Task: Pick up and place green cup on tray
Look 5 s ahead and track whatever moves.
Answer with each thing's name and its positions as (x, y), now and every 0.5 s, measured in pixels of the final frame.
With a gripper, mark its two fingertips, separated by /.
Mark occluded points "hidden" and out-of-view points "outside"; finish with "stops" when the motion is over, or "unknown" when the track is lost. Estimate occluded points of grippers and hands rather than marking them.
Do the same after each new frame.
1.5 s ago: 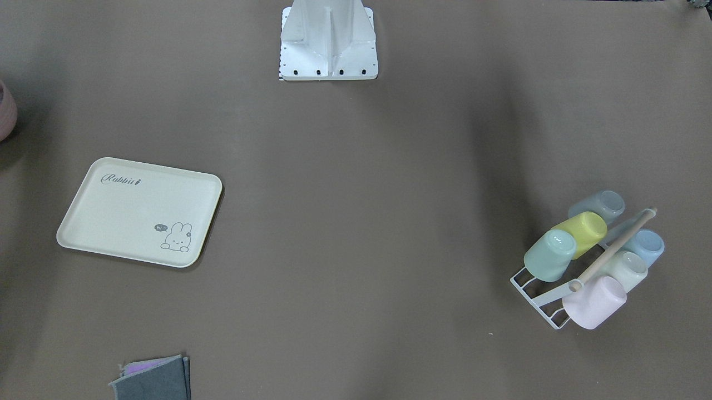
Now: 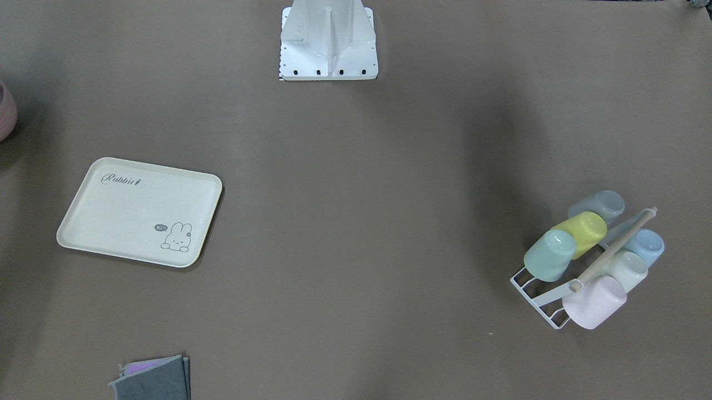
cream tray with rabbit print: (140, 212) (140, 212) (140, 212) (140, 212) (140, 212) (140, 212) (140, 212) (140, 212) (143, 212) (158, 209) (172, 206)
robot's left gripper: outside outside outside outside/(668, 187) (622, 194)/(583, 179) (566, 193)/(552, 172) (544, 206)/(547, 178) (540, 224)/(560, 193) (545, 250)/(568, 220) (550, 255)/(573, 226) (548, 261)/(572, 232)
robot's right gripper: outside outside outside (1, 193)/outside (65, 213)/(24, 210) (81, 212)/(44, 208) (82, 210)/(50, 205) (84, 211)/(56, 206) (83, 210)/(69, 208) (81, 208)/(79, 208) (98, 205)/(96, 205)

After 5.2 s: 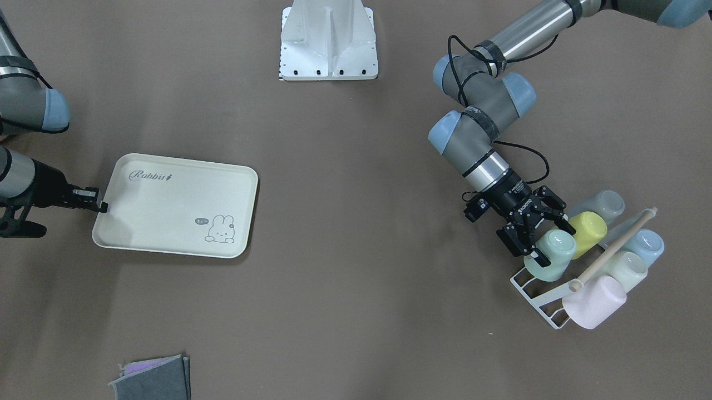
cream tray with rabbit print: (177, 206) (230, 200) (276, 193) (307, 183) (337, 172) (340, 171) (336, 173) stops
robot's left gripper: (548, 264)/(571, 235) (544, 273)/(568, 245) (542, 276)/(566, 249) (543, 278)/(567, 250) (543, 278)/(566, 250) (541, 279)/(565, 251) (538, 278)/(564, 251) (536, 277)/(562, 251) (540, 277)/(561, 256) stops
robot's right gripper: (109, 208)/(107, 208) (153, 219)/(151, 219) (222, 200)/(220, 200) (267, 187)/(265, 188) (280, 187)/(278, 188) (282, 187)/(280, 188) (277, 186)/(275, 186) (270, 183)/(268, 183) (249, 184)/(225, 186) (155, 173)/(120, 173) (38, 148)/outside

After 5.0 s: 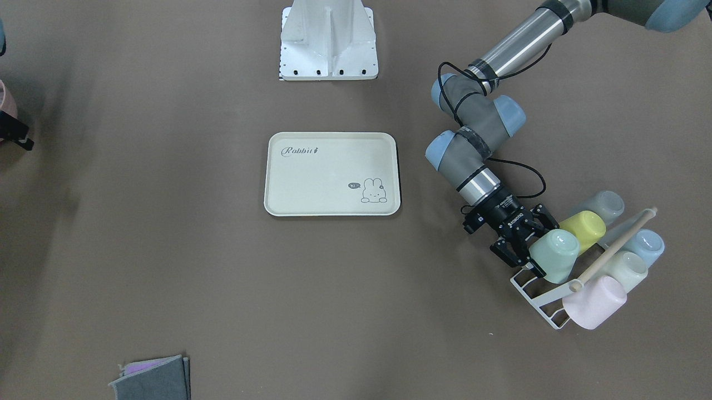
green cup: (554, 254) (562, 246) (570, 237) (571, 228) (561, 218) (517, 213) (473, 208) (424, 197) (378, 185) (342, 176) (327, 169)
robot's left gripper: (543, 275)/(563, 256) (549, 269)/(570, 250) (553, 261)/(576, 242) (562, 248)/(587, 229) (544, 238)/(570, 221) (507, 233)/(534, 223) (447, 217)/(465, 216) (398, 192)/(404, 191) (362, 194)/(358, 185) (331, 191)/(321, 171) (323, 176)/(313, 153)
robot's right gripper: (36, 147)/outside outside outside outside outside stops

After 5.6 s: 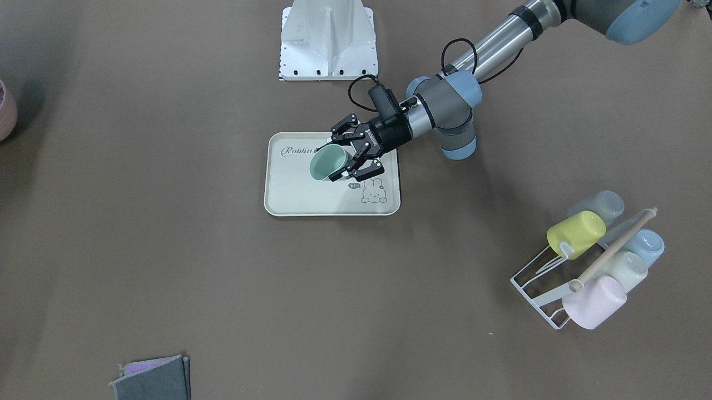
green cup: (332, 164) (329, 160) (329, 160) (331, 162) (334, 163) (343, 162) (353, 160) (363, 159) stops
robot's left gripper: (329, 176)/(319, 153) (327, 172)/(318, 149) (329, 169)/(320, 147) (331, 173)/(323, 151) (331, 174)/(322, 152) (341, 175)/(331, 152) (364, 173)/(350, 145) (360, 167)/(346, 138) (362, 186)/(344, 157) (434, 238)/(404, 213) (557, 260)/(504, 241)

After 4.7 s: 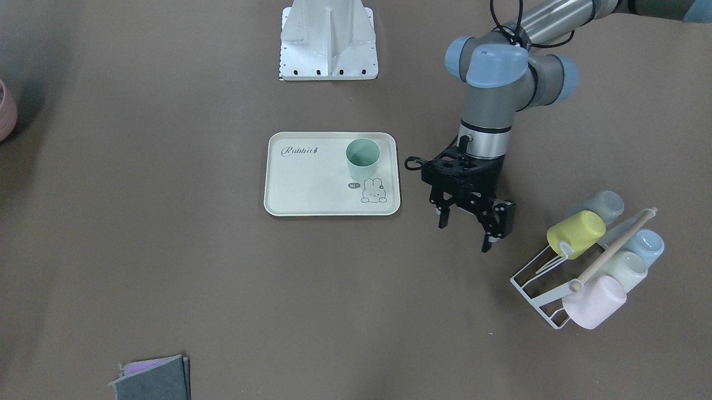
robot's left gripper: (486, 249)/(447, 228) (607, 262)/(547, 243) (705, 232)/(644, 215) outside/(696, 175) outside outside outside outside outside stops

